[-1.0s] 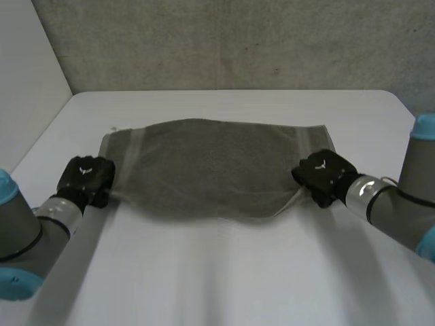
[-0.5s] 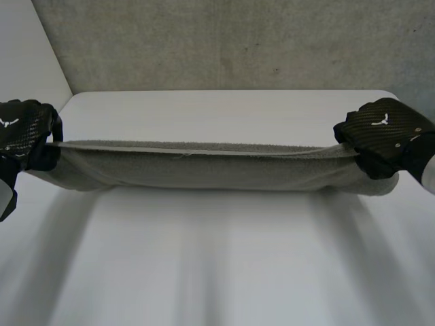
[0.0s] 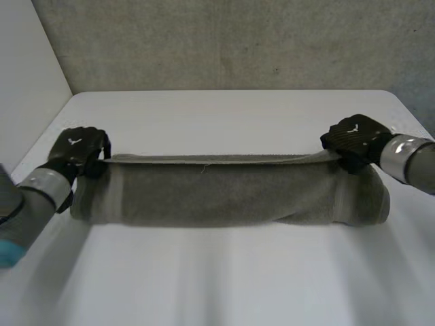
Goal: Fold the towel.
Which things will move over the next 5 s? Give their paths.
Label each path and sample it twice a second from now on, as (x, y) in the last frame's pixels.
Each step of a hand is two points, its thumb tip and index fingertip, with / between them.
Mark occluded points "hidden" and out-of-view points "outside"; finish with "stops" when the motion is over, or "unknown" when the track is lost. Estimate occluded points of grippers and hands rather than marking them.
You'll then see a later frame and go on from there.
gray towel: (228, 191) (227, 187) (227, 187) (225, 187) (232, 188) (255, 190) (237, 187) (214, 188) (210, 190) stops
left robot hand: (103, 166)/(107, 157) (130, 169)/(134, 134) (103, 160)/(101, 117) (108, 183)/(103, 137) (109, 186)/(103, 140) (109, 187)/(104, 141) (109, 187)/(104, 141) (110, 187)/(104, 141) (123, 194)/(121, 147) (143, 205)/(147, 158) (159, 206)/(166, 156)
right robot hand: (341, 162)/(326, 149) (325, 177)/(302, 142) (338, 152)/(322, 104) (353, 208)/(331, 167) (366, 218)/(352, 188) (401, 199)/(391, 178) (298, 178)/(283, 153) (221, 174)/(198, 138) (235, 186)/(216, 151) (259, 201)/(249, 176) (274, 211)/(268, 193)

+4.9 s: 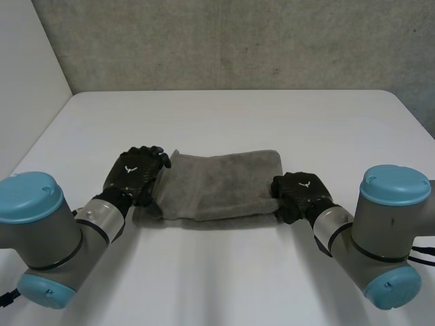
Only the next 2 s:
gray towel: (210, 190) (218, 197) (221, 204) (209, 211) (211, 213)
left robot hand: (160, 215)/(169, 166) (154, 172)/(156, 117) (154, 143)/(151, 84) (179, 183)/(178, 130) (188, 241)/(190, 194)
right robot hand: (279, 213)/(275, 196) (257, 203)/(243, 179) (239, 200)/(217, 162) (242, 219)/(219, 159) (248, 235)/(230, 181)

